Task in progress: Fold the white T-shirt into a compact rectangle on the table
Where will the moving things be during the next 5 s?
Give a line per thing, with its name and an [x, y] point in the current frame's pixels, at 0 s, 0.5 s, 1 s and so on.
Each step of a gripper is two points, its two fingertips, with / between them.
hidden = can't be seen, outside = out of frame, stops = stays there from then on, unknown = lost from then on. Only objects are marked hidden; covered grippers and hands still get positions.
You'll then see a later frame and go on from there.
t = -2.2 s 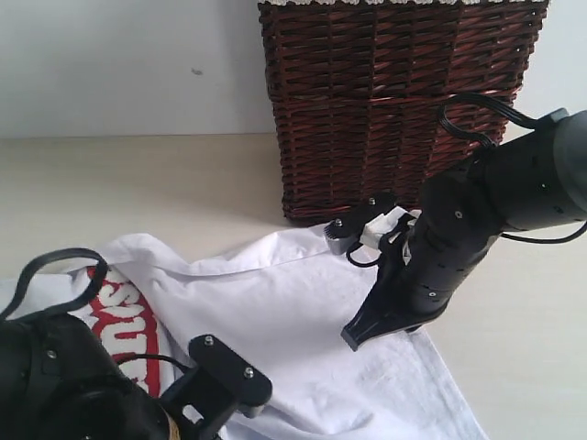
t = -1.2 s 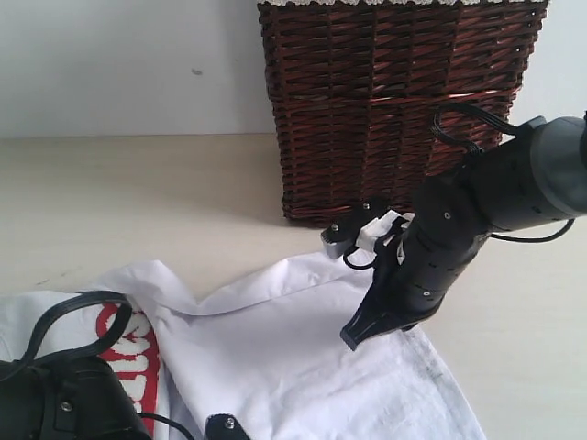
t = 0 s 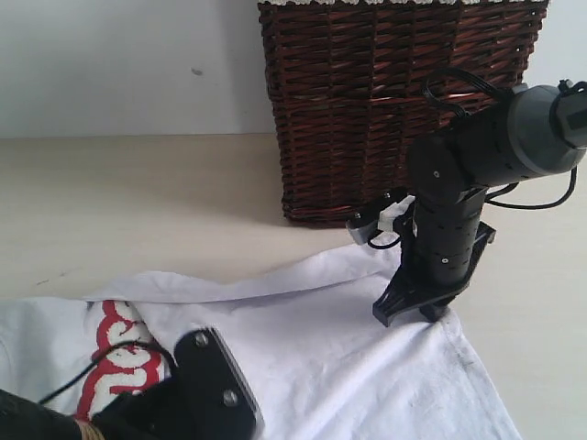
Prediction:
white T-shirt with red lettering: [266, 367] [295, 365] [296, 363] [295, 363] [295, 363] [295, 363] [295, 363] [294, 364] [294, 362] [292, 356] [288, 345]
robot's left gripper: outside outside [176, 389]/[177, 390] [167, 256]/[167, 257] [141, 194]/[142, 194] [74, 250]/[74, 251] [146, 236]/[181, 270] [148, 264]/[171, 299] [146, 282]/[159, 320] [170, 260]/[171, 262] [183, 170]/[184, 171]
robot's right gripper: [432, 317]/[432, 316] [492, 307]/[492, 307] [483, 267]/[483, 266] [470, 168]/[471, 168] [512, 119]/[513, 119] [539, 165]/[540, 165] [520, 173]/[520, 173] [519, 173]/[519, 173] [519, 173]/[519, 173] stops

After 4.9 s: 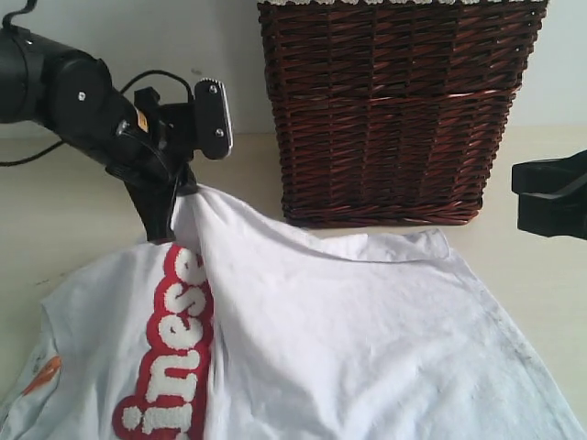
white T-shirt with red lettering: [288, 345] [289, 346] [289, 347] [289, 347] [282, 342] [273, 334] stops
robot's left gripper: [190, 188]/[190, 189] [198, 150]/[199, 153] [194, 130]/[207, 160] [157, 225]/[180, 253] [169, 225]/[170, 226] [144, 133]/[165, 163] [116, 188]/[145, 217] [127, 218]/[153, 244] [81, 185]/[119, 205] [128, 174]/[169, 186] [141, 200]/[143, 201]

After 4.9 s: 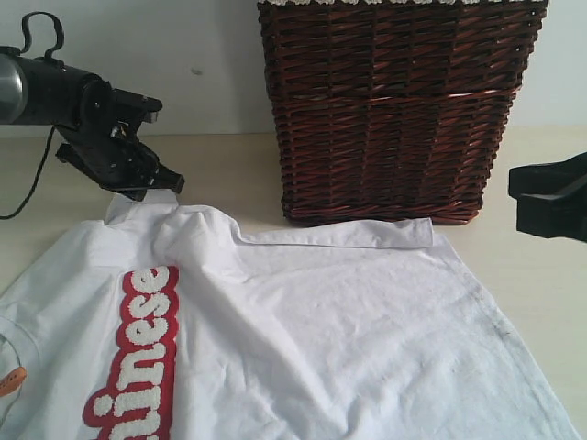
white T-shirt with red lettering: [273, 337] [273, 337] [273, 335] [272, 334] [271, 332] [270, 331] [269, 330] [269, 330] [269, 330] [260, 330] [257, 330]
robot's left gripper: [141, 196]/[143, 196] [150, 206]/[151, 206] [163, 188]/[166, 189] [104, 151]/[124, 156] [99, 230]/[99, 231] [160, 199]/[160, 199] [140, 170]/[162, 175] [111, 183]/[113, 183] [73, 320]/[74, 320] [36, 267]/[36, 267] [26, 197]/[27, 197]
robot's right gripper: [513, 181]/[514, 181] [513, 181]/[514, 181] [513, 181]/[514, 181] [513, 181]/[514, 181] [512, 181]/[513, 181] [512, 182]/[512, 182] [497, 203]/[497, 202] [497, 202]/[497, 202] [496, 202]/[496, 202] [495, 204]/[496, 204] [428, 249]/[429, 249]

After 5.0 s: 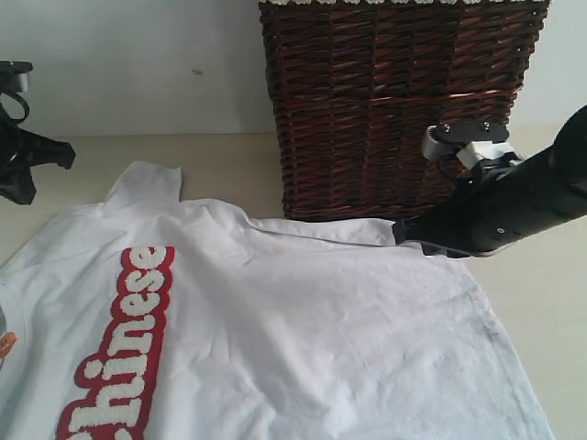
white T-shirt with red lettering: [257, 330] [256, 330] [247, 329] [247, 328] [252, 328] [279, 328] [290, 327] stops
dark brown wicker basket: [393, 107] [390, 106] [370, 98] stops
robot's left gripper: [27, 197]/[27, 197] [45, 180]/[46, 180] [49, 175]/[50, 175] [32, 176]/[33, 176] [16, 248]/[16, 248] [48, 255]/[49, 255] [27, 310]/[42, 358] [33, 280]/[7, 373] [29, 273]/[4, 364] [38, 317]/outside [31, 327]/outside
robot's right gripper: [427, 248]/[427, 248] [415, 200]/[415, 200] [380, 185]/[380, 185] [441, 252]/[441, 252] [449, 326]/[449, 326] [511, 308]/[512, 308] [525, 303]/[526, 303] [526, 303]/[526, 303] [531, 276]/[531, 276] stops

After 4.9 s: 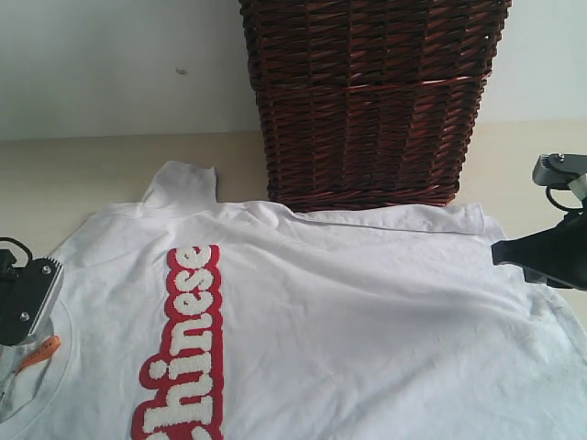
robot's left gripper: [30, 322]/outside [31, 337]/outside [31, 345]/outside stops
robot's right gripper: [530, 276]/[530, 276] [530, 276]/[530, 276] [529, 278]/[529, 278] [497, 250]/[513, 252] [470, 128]/[521, 125] [518, 179]/[575, 158] [585, 270]/[585, 176] outside/[572, 226] [583, 327]/[545, 258] [572, 343]/[531, 277] [576, 335]/[531, 269]

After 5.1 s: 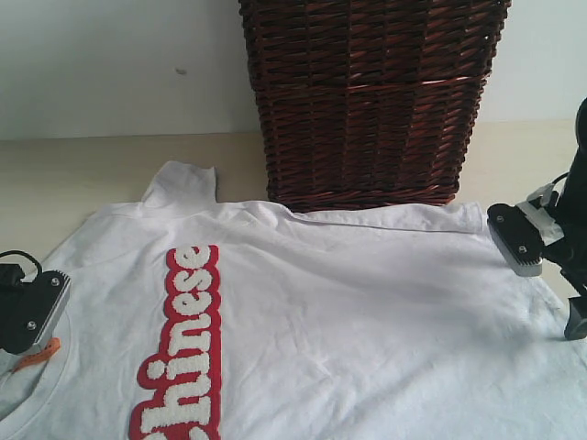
robot's right gripper: [574, 338]/[529, 272] [563, 331]/[516, 265] [575, 344]/[532, 279] [574, 341]/[531, 276] [571, 337]/[528, 271] [564, 329]/[526, 268] [547, 304]/[545, 300] stops

